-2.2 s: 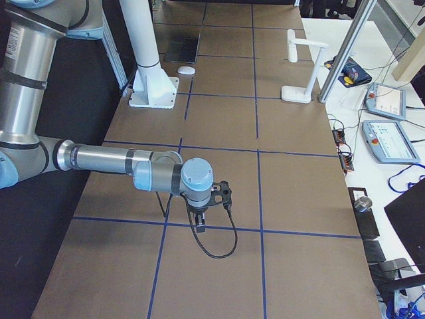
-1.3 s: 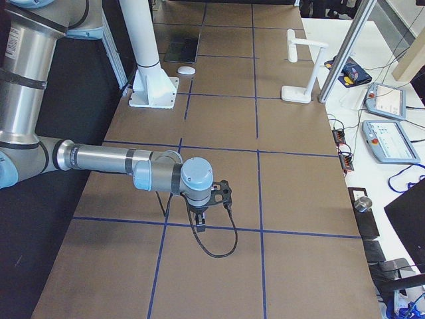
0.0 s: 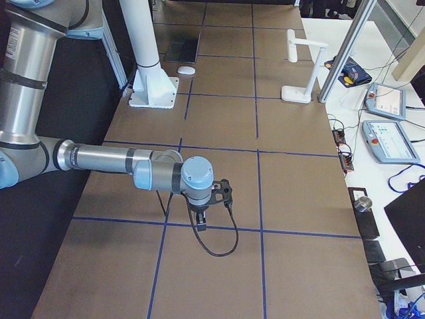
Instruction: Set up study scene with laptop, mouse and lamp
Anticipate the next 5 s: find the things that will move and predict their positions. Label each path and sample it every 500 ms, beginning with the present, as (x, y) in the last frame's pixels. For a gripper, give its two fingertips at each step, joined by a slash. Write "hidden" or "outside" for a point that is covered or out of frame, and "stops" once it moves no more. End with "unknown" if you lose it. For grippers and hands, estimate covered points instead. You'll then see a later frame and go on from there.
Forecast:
grey laptop: (185, 48) (185, 48) (185, 48) (185, 48) (185, 48) (185, 48) (187, 48) (193, 48) (203, 49) (219, 52) (231, 58)
robot's left gripper: outside (234, 8)/(223, 9) (220, 21)/(208, 20) (213, 24)/(200, 22) (209, 27)/(196, 25) (206, 29)/(198, 28) (206, 28)/(205, 28) (210, 25)/(209, 25) (218, 23)/(217, 23) (234, 25)/(233, 25) (250, 30)/(249, 30)

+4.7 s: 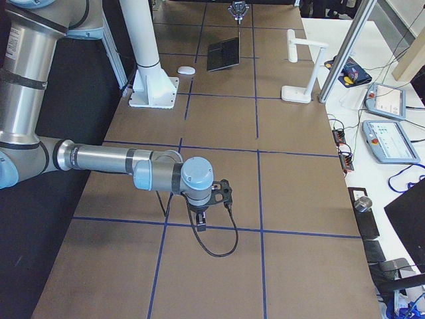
grey laptop: (224, 53) (234, 61) (244, 70) (250, 74) (253, 76) stops
robot's left gripper: (239, 26)/(238, 26) (254, 34)/(253, 34) (263, 45)/(262, 45) (270, 52)/(269, 52) (271, 51)/(269, 51) (270, 45)/(263, 46) (261, 35)/(251, 37) (255, 25)/(242, 28) (248, 17)/(238, 22) (240, 4)/(235, 8) outside/(237, 3)
robot's right gripper: (197, 202)/(201, 225) (197, 202)/(201, 225) (197, 202)/(200, 226) (197, 202)/(200, 226) (197, 202)/(200, 226) (197, 203)/(200, 226) (197, 203)/(200, 226) (197, 202)/(200, 225) (199, 198)/(203, 221) (202, 186)/(207, 208) (207, 166)/(208, 185)

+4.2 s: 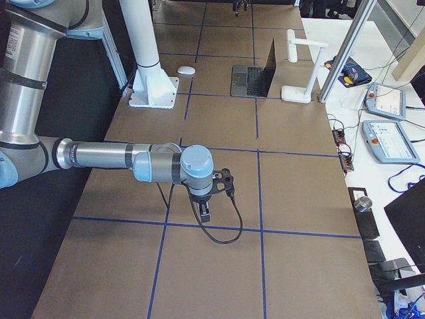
black mouse pad: hidden hidden hidden (157, 168) (157, 168) (157, 168) (157, 168) (157, 168) (158, 164) (166, 156) (189, 139)
robot's left gripper: (245, 12)/(237, 17) (239, 0)/(236, 5) stops
robot's right gripper: (200, 194)/(205, 217) (204, 180)/(207, 202) (207, 160)/(206, 179) (196, 154)/(193, 171) (178, 161)/(175, 178) (169, 167)/(165, 182) (166, 169)/(162, 183) (166, 172)/(163, 182) (166, 173)/(166, 173) (173, 165)/(173, 165) (192, 150)/(192, 150)

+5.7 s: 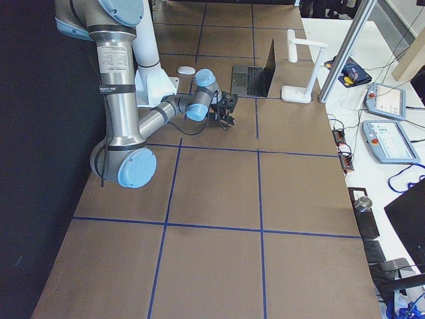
black mouse pad: (220, 116) (237, 106) (248, 101) (247, 106) stops
robot's left gripper: outside/(237, 2) outside/(237, 2) outside/(237, 2) outside/(237, 2) outside/(238, 2) (241, 9)/(236, 14) (234, 19)/(228, 23) (221, 27)/(215, 32) (201, 45)/(196, 51) (189, 59)/(184, 66) (189, 64)/(184, 72)
robot's right gripper: (225, 119)/(225, 119) (248, 104)/(248, 105) (256, 98)/(256, 99) (253, 102)/(252, 107) (248, 102)/(247, 114) (242, 108)/(244, 120) (235, 130)/(241, 143) (215, 166)/(223, 185) (200, 182)/(207, 203) stops

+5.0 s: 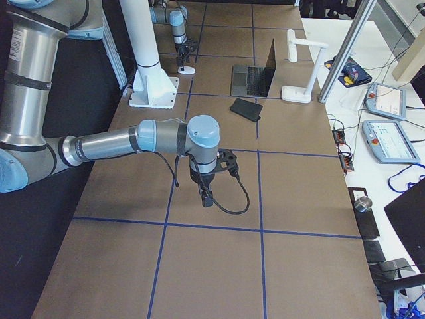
white computer mouse: (186, 70) (186, 70) (186, 70) (186, 70) (186, 68) (187, 67) (192, 66) (202, 71) (222, 90) (241, 109) (246, 110)
robot's left gripper: (189, 64)/(184, 72) (188, 66)/(184, 74) (188, 67)/(183, 75) (188, 68)/(184, 75) (187, 70)/(184, 75) (188, 67)/(185, 71) (196, 65)/(194, 70) (208, 72)/(206, 77) (226, 90)/(224, 95) (240, 107)/(240, 113) (245, 108)/(245, 115)

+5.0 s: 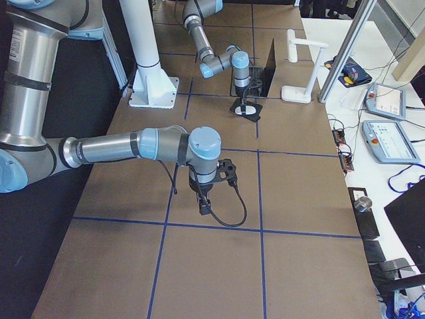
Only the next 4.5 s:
robot's left gripper: (245, 108)/(245, 115) (247, 105)/(246, 114) (244, 100)/(244, 108) (234, 79)/(231, 87) (229, 52)/(223, 59) (234, 29)/(228, 36) (237, 5)/(232, 12) outside/(228, 1) outside outside
robot's right gripper: (197, 189)/(203, 211) (197, 189)/(203, 211) (198, 190)/(203, 212) (198, 190)/(203, 212) (196, 195)/(200, 218) (198, 202)/(201, 226) (205, 204)/(207, 227) stops

